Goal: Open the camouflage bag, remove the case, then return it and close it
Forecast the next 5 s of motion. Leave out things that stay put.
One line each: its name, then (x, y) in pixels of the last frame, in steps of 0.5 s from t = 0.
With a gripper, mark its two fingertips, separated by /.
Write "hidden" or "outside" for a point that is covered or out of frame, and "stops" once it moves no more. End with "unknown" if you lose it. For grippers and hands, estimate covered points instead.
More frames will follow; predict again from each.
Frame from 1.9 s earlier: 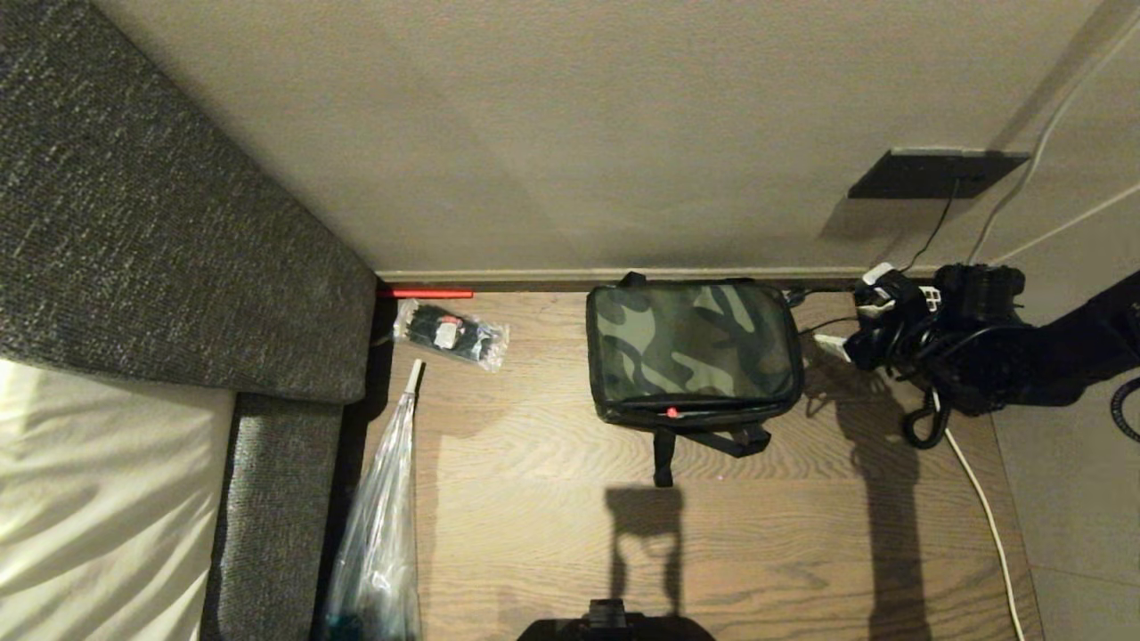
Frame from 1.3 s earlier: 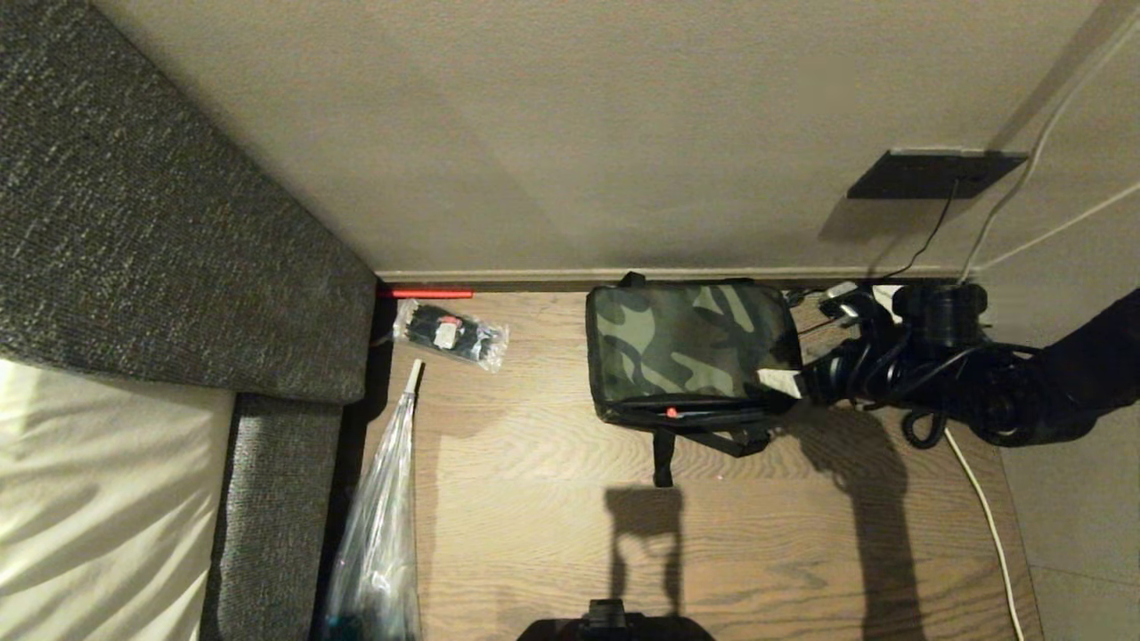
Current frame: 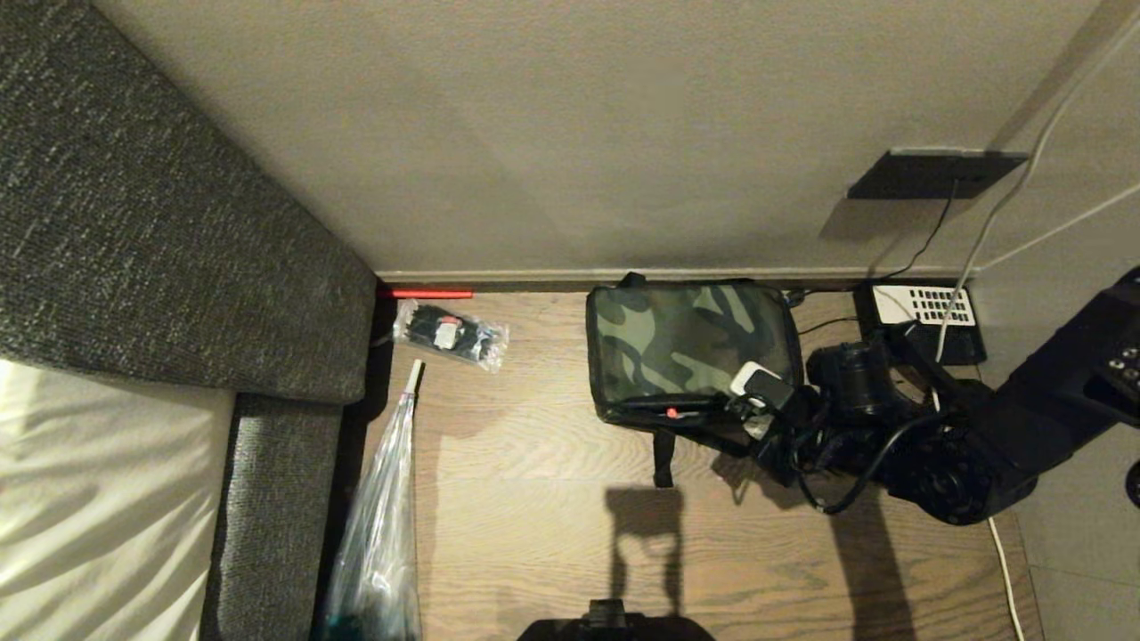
robot's right gripper: (747, 433)/(748, 432) (733, 445)/(733, 443) (721, 449)/(721, 447) (712, 447)/(712, 445) (707, 443)/(708, 441) (710, 441)/(710, 439) (700, 443)/(700, 442) (694, 445)/(694, 443) (695, 451)/(695, 450) (698, 467)/(698, 465) (727, 474)/(727, 473)

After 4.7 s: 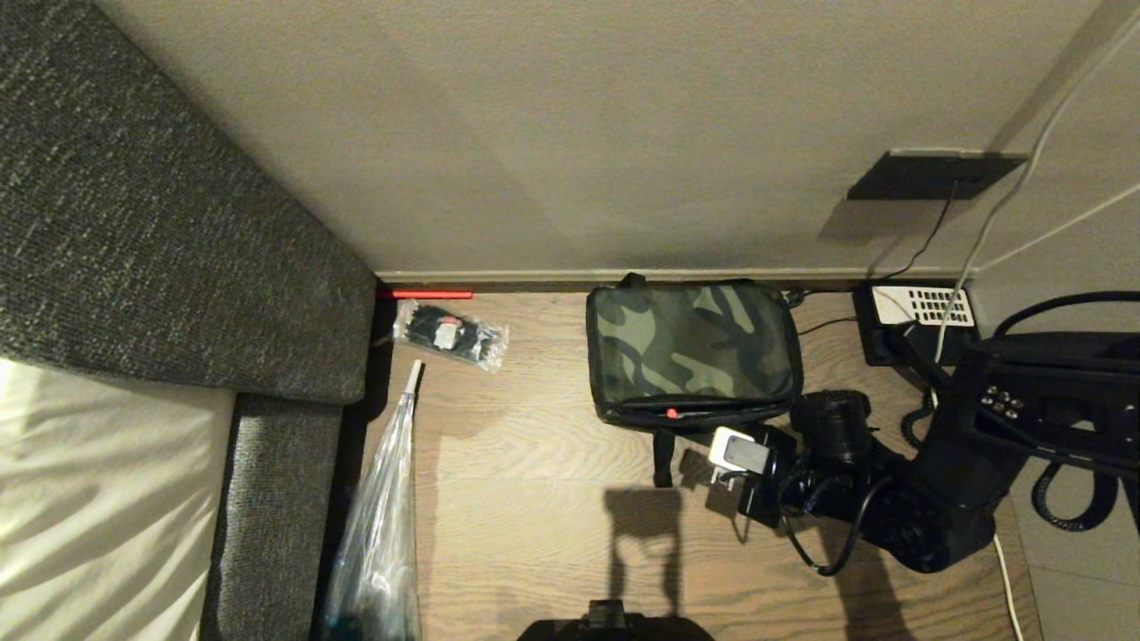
robot's right gripper: (717, 473)/(718, 472) (732, 466)/(732, 464) (732, 463)/(733, 459) (728, 480)/(736, 436) (720, 457)/(731, 399) (702, 469)/(712, 406) (700, 480)/(710, 414) (706, 483)/(717, 415) (705, 481)/(716, 412) (703, 485)/(714, 416) (694, 478)/(707, 412)

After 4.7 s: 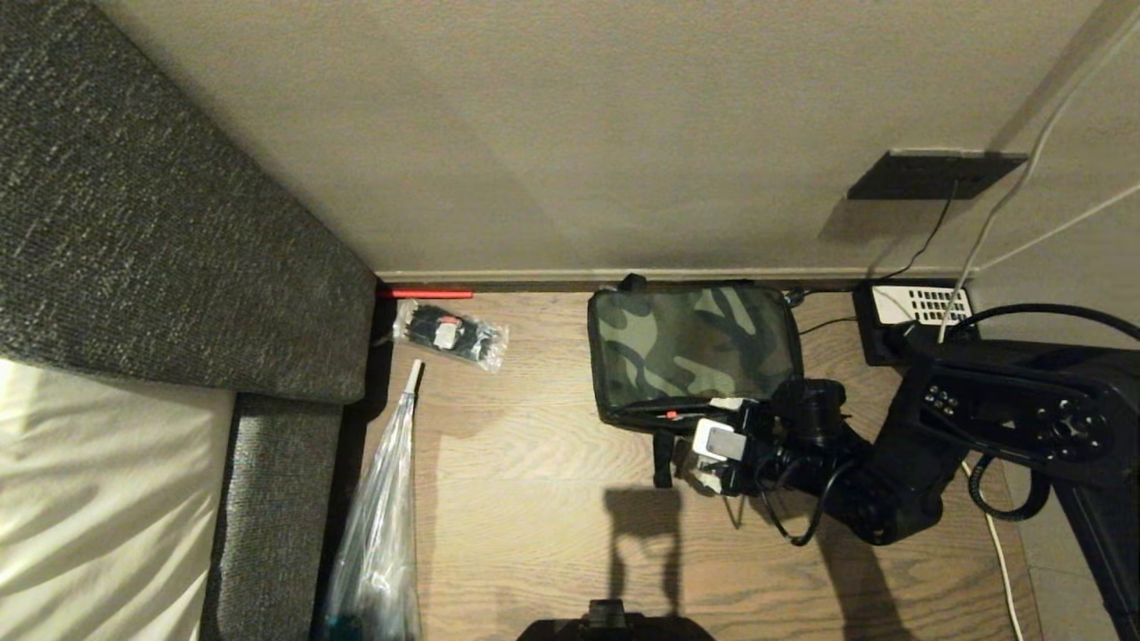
camouflage bag: (696, 356) (696, 356) (696, 356) (696, 357) (696, 358) (695, 360) (702, 385) (706, 386) (709, 384) stops
robot's right gripper: (698, 480)/(711, 413) (697, 483)/(710, 417) (698, 487)/(712, 422) (690, 474)/(706, 411) (692, 452)/(699, 427) (698, 455)/(699, 453) (709, 483)/(710, 481) (702, 476)/(703, 473) (700, 493)/(710, 453) (705, 463)/(732, 410) (707, 424)/(750, 370)

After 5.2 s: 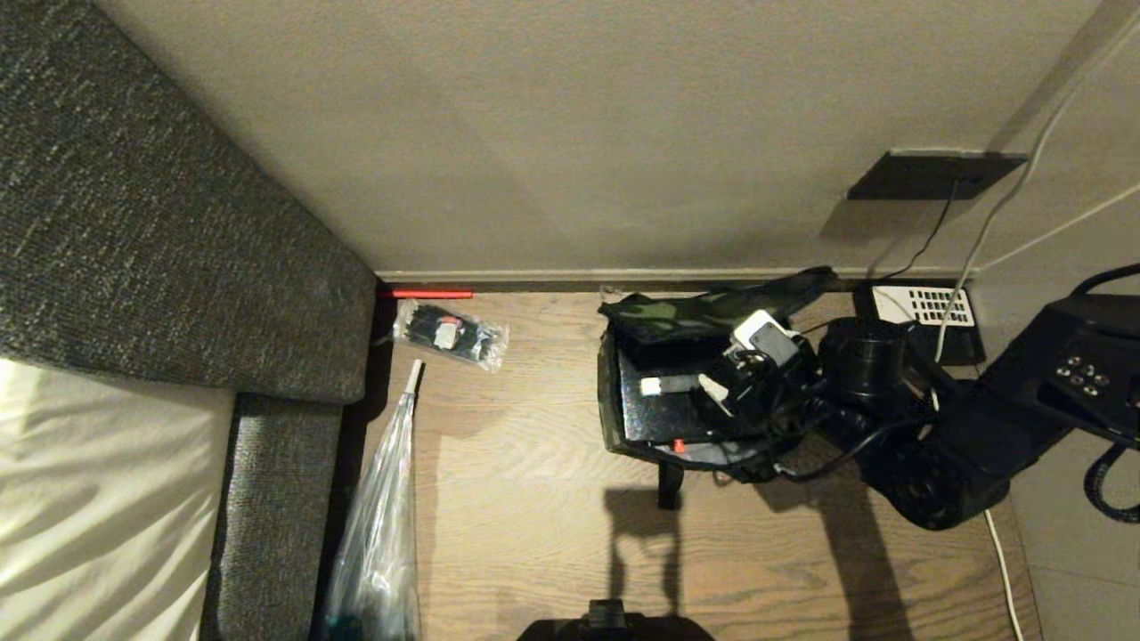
camouflage bag: (709, 372) (708, 360) (706, 348) stops
robot's right gripper: (701, 387)/(752, 337) (696, 307)/(761, 271) (724, 326)/(763, 304) (818, 349)/(820, 348) (977, 441)/(979, 441) outside outside stops

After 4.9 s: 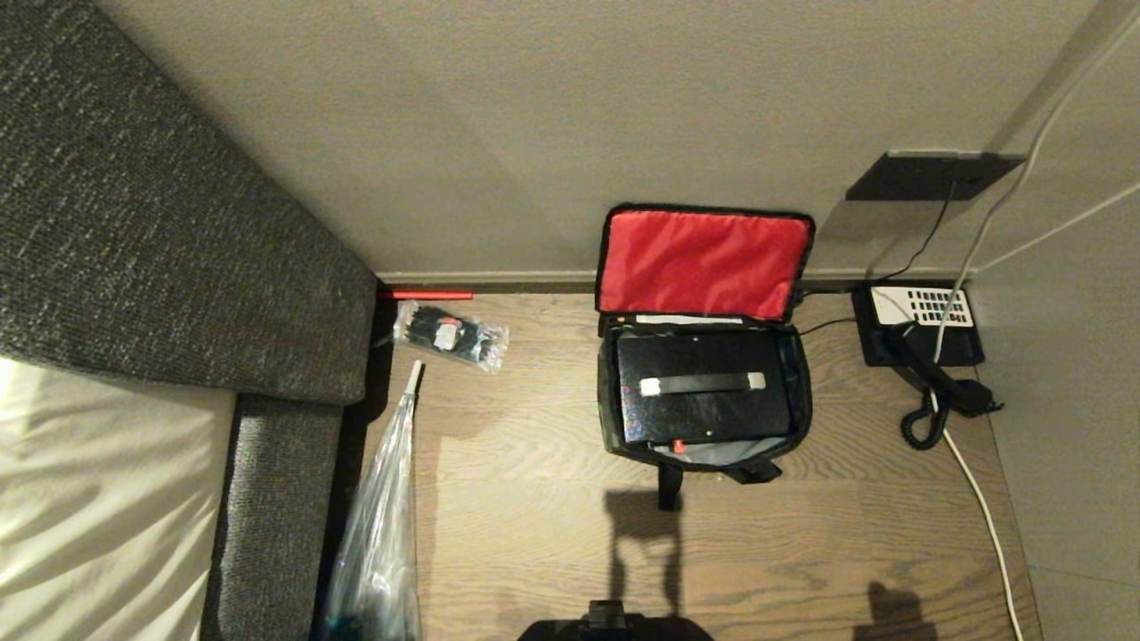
camouflage bag: (705, 340) (705, 340) (702, 349) (698, 358) (695, 367) stops

